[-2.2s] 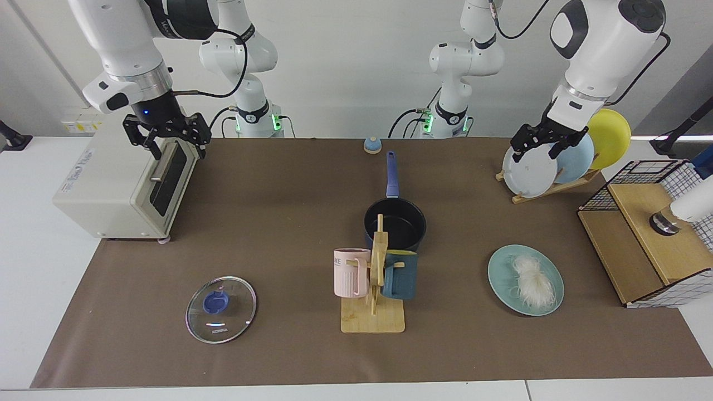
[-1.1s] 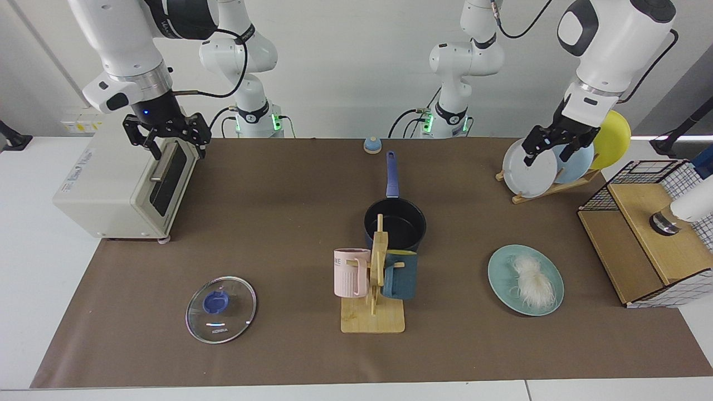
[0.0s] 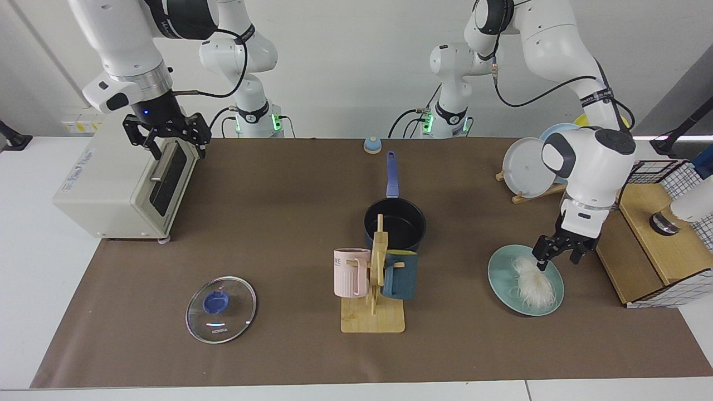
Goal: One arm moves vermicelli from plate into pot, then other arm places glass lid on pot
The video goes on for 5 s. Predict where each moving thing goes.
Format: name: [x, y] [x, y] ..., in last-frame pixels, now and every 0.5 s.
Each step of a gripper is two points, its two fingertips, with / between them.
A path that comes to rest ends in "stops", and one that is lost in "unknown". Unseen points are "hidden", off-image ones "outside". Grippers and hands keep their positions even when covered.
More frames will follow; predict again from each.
white vermicelli bundle: [533, 282] [533, 282] [533, 282] [534, 283] [530, 276] [509, 241] [454, 231] [398, 227] [398, 231] stops
left gripper: [157, 159]/[204, 158] [157, 159]/[204, 158] [157, 159]/[204, 158] [157, 159]/[204, 158] [160, 180]/[206, 178] [174, 266]/[218, 263] [183, 287]/[225, 285] [192, 310]/[233, 307] [197, 311]/[234, 309] stops
right gripper: [540, 268]/[575, 263] [524, 280]/[557, 275] [520, 284]/[552, 279] [517, 292]/[546, 285] [519, 285]/[529, 280] [498, 252]/[506, 247] [443, 238]/[452, 235] [388, 228]/[396, 226] [402, 229]/[418, 226] [434, 223]/[465, 217] [479, 204]/[512, 198]

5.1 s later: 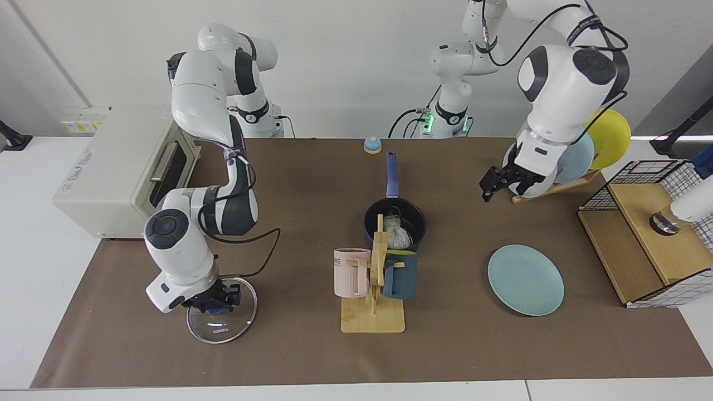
glass lid with blue knob: [221, 310] [229, 261] [290, 217] [353, 208] [379, 219] [396, 224] stops
left gripper: [203, 312]/[232, 311] [209, 261]/[241, 259] [271, 214]/[303, 214] [340, 202]/[369, 203] [365, 214]/[393, 215] [384, 216]/[411, 218] [385, 217]/[412, 219] [384, 217]/[411, 219] [384, 217]/[412, 219] [380, 220]/[415, 225] [386, 229]/[406, 239]
right gripper: [487, 200]/[519, 195] [515, 173]/[550, 168] [517, 167]/[552, 164] stops

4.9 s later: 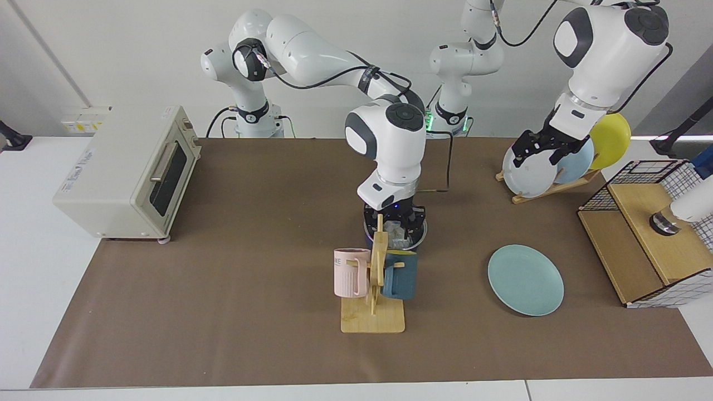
left gripper: [381, 228]/[410, 237] [397, 230]/[398, 244] [397, 232]/[398, 247] [398, 233]/[399, 248] [398, 233]/[399, 248] [398, 233]/[398, 248] [389, 222]/[393, 234] [350, 204]/[376, 203] [273, 177]/[316, 179] [200, 162]/[243, 165] [183, 163]/[226, 167]

